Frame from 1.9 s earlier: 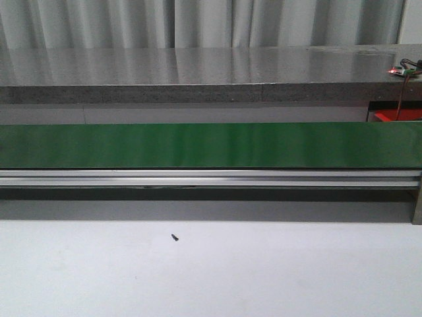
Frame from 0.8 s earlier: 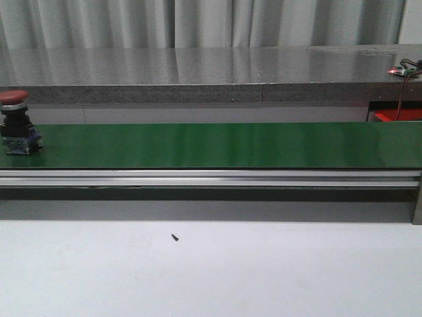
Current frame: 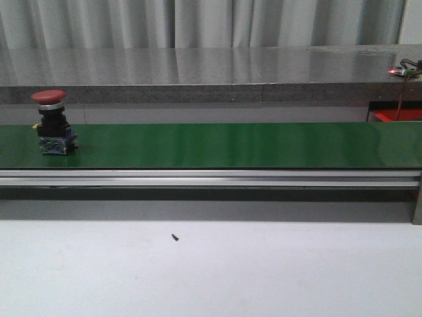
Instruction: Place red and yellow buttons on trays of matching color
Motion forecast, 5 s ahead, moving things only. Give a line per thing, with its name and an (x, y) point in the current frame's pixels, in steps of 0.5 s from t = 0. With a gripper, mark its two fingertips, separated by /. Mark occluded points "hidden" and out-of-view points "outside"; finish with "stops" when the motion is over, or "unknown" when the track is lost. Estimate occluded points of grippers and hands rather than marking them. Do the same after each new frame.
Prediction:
red mushroom push button: (54, 123) (77, 123) (100, 123) (124, 122) (148, 122) (172, 122) (197, 122) (220, 122) (243, 122) (267, 122) (291, 122)
red mushroom push button: hidden hidden hidden hidden hidden (1, 127) (17, 123) (38, 123) (59, 123) (82, 123) (105, 123)
robot's right gripper: outside outside outside outside outside outside outside outside outside outside (363, 23)/(411, 28)

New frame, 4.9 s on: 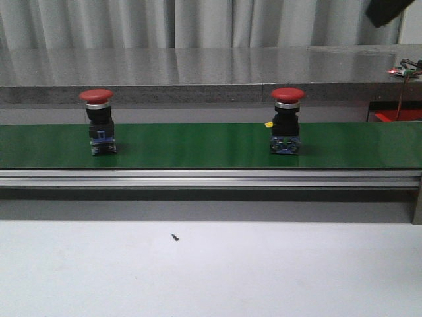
red mushroom push button: (286, 122) (312, 122) (331, 119) (350, 116) hidden hidden hidden hidden hidden hidden hidden
red mushroom push button: (100, 123) (125, 123) (150, 123) (175, 122) (198, 122) (220, 122) (243, 122) (265, 121) (283, 121) (300, 121) (321, 121)
robot's right gripper: (387, 21)/outside (324, 47)/(375, 51) (321, 98)/(370, 98) (341, 103)/(368, 103) outside outside outside outside outside (409, 51)/outside (369, 63)/(409, 69)

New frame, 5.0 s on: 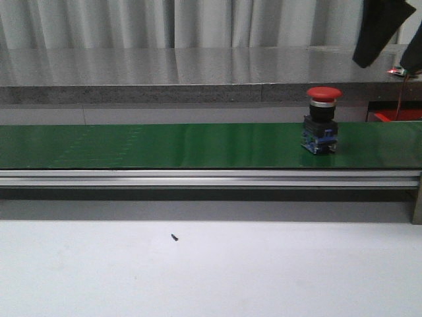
red mushroom push button: (321, 121) (343, 121) (357, 120) hidden hidden hidden hidden hidden hidden hidden hidden
robot's right gripper: (369, 63)/(409, 69) (334, 81)/(371, 84) (342, 110)/(365, 110) outside outside outside outside outside outside outside outside

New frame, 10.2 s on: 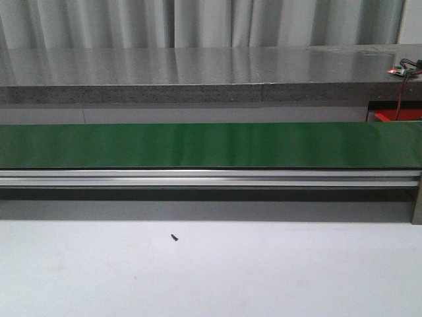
red mushroom push button: hidden hidden hidden hidden hidden hidden hidden hidden hidden (6, 122) (25, 121)

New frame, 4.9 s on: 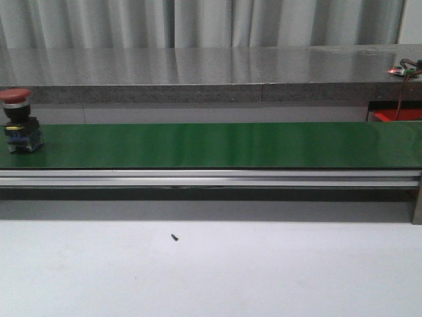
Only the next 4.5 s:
red mushroom push button: (20, 121) (44, 120) (68, 120) (92, 120) (116, 120) (140, 120) (164, 120) (188, 120) (212, 120) (228, 120)
yellow mushroom push button: hidden hidden hidden hidden hidden hidden hidden hidden (4, 129) (10, 122)

